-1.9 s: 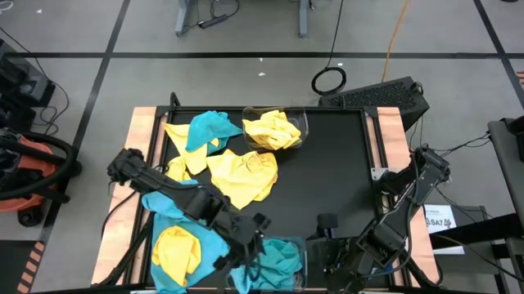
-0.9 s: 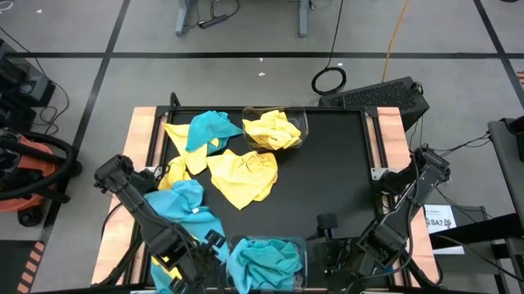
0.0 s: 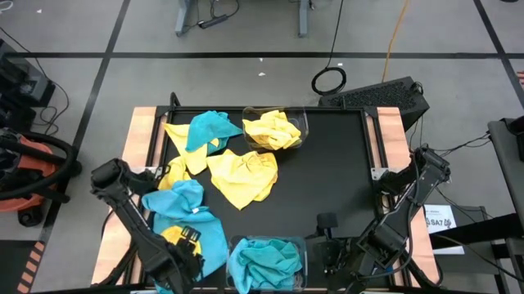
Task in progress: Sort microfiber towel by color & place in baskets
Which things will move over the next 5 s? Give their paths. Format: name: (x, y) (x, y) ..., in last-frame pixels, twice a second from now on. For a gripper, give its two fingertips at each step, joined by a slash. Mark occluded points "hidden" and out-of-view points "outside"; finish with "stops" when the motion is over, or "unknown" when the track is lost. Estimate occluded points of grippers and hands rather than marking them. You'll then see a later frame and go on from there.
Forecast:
yellow microfiber towel: (176, 254) (176, 254) (176, 254) (177, 253) (179, 252) (185, 245) (191, 237) (209, 217) (233, 189) (257, 161) (262, 132)
left gripper: (195, 261)/(165, 275) (190, 258)/(159, 266) (183, 257)/(155, 264) (180, 255)/(162, 260) (178, 254)/(171, 256) (183, 246)/(180, 249) (190, 237)/(189, 240) (206, 212)/(205, 217) (226, 179)/(226, 183) (246, 145)/(247, 150) (256, 110)/(258, 115)

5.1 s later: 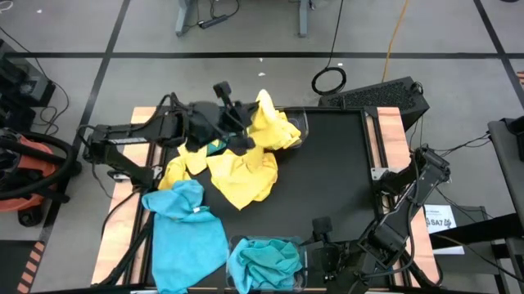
yellow microfiber towel: (262, 127) (268, 105) (268, 115) (268, 125) stops
left gripper: (258, 103)/(260, 108) (260, 78)/(261, 83) (264, 100)/(263, 103) (269, 121)/(265, 122) (268, 131)/(263, 131) (268, 132)/(261, 132) (273, 131)/(254, 131) (265, 130)/(243, 136) (243, 135)/(232, 155) (228, 158)/(219, 188) (215, 189)/(203, 219)

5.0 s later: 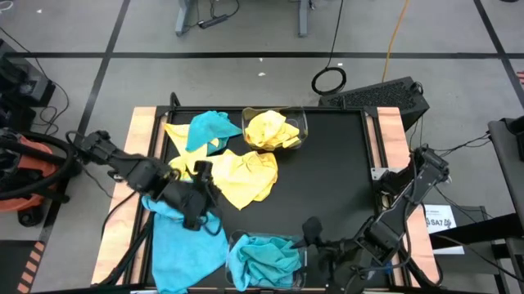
blue microfiber towel: (188, 250) (188, 250) (188, 250) (188, 250) (188, 250) (191, 249) (193, 248) (204, 241) (221, 231) (229, 218) (232, 211)
left gripper: (215, 189)/(203, 219) (200, 207)/(192, 236) (185, 224)/(180, 253) (187, 238)/(177, 266) (195, 243)/(182, 265) (196, 242)/(188, 255) (198, 240)/(194, 246) (206, 223)/(204, 228) (219, 208)/(219, 213) stops
right gripper: (290, 247)/(296, 272) (268, 236)/(273, 259) (242, 222)/(247, 244) (233, 220)/(242, 241) (234, 220)/(242, 241) (239, 226)/(248, 246) (244, 232)/(254, 251) (231, 229)/(240, 249) (222, 216)/(228, 237) (224, 207)/(228, 229) (228, 198)/(229, 220)

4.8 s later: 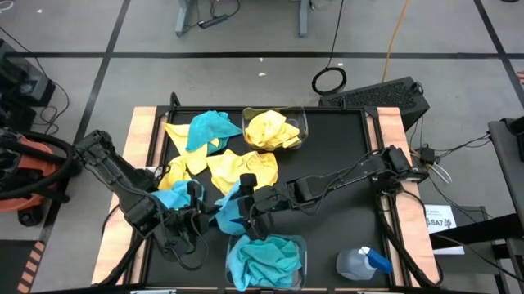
blue microfiber towel: (232, 211) (233, 211) (236, 220) (238, 229) (246, 226) (262, 242) (278, 265) (279, 267) (278, 266) stops
left gripper: (221, 207)/(221, 212) (226, 211)/(226, 216) (230, 210)/(229, 216) (233, 209)/(232, 216) (232, 208)/(231, 222) (225, 209)/(225, 224) (224, 211)/(222, 228) stops
right gripper: (228, 198)/(229, 220) (228, 198)/(229, 220) (230, 207)/(232, 221) (232, 216)/(234, 221) (242, 215)/(243, 220) (264, 242)/(266, 246) (279, 266)/(282, 269) (277, 265)/(281, 269) (274, 263)/(278, 266) (271, 260)/(275, 264) (269, 257)/(273, 263)

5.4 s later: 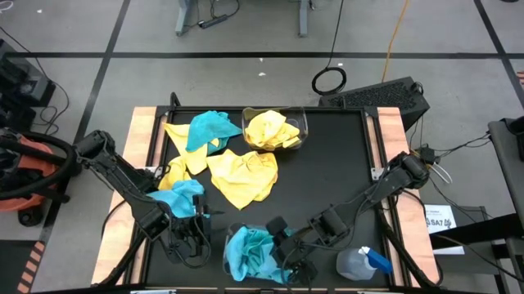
left gripper: (225, 212)/(224, 229) (225, 212)/(224, 229) (225, 212)/(224, 229) (225, 212)/(224, 229) (225, 210)/(224, 228) (224, 200)/(224, 219) (224, 189)/(224, 211) (218, 164)/(218, 185) (212, 138)/(212, 159) (207, 124)/(207, 141) (205, 127)/(205, 136)
right gripper: (269, 252)/(276, 265) (267, 256)/(272, 265) (260, 256)/(265, 265) (264, 254)/(269, 264) (268, 247)/(274, 258) (268, 231)/(274, 244) (267, 214)/(273, 229) (273, 218)/(280, 234) (280, 223)/(286, 238) (284, 226)/(290, 242) (285, 228)/(292, 244)

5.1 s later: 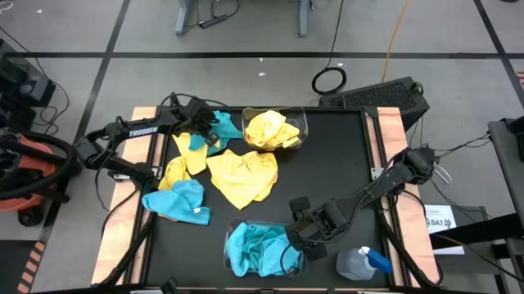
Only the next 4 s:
teal microfiber towel: (212, 129) (209, 127) (199, 125) (200, 127) (205, 131) (214, 143) (226, 160) (238, 178) (243, 179)
left gripper: (205, 127)/(205, 135) (202, 122)/(202, 127) (190, 118)/(190, 123) (192, 120)/(192, 125) (197, 123)/(198, 127) (207, 136)/(208, 140) (221, 156)/(221, 160) (235, 176)/(234, 180) (246, 178)/(243, 185)
right gripper: (286, 229)/(292, 244) (286, 229)/(292, 244) (286, 229)/(292, 244) (282, 222)/(288, 241) (277, 214)/(282, 236) (268, 201)/(272, 224) (257, 185)/(260, 206) (245, 168)/(248, 188) (246, 171)/(248, 184)

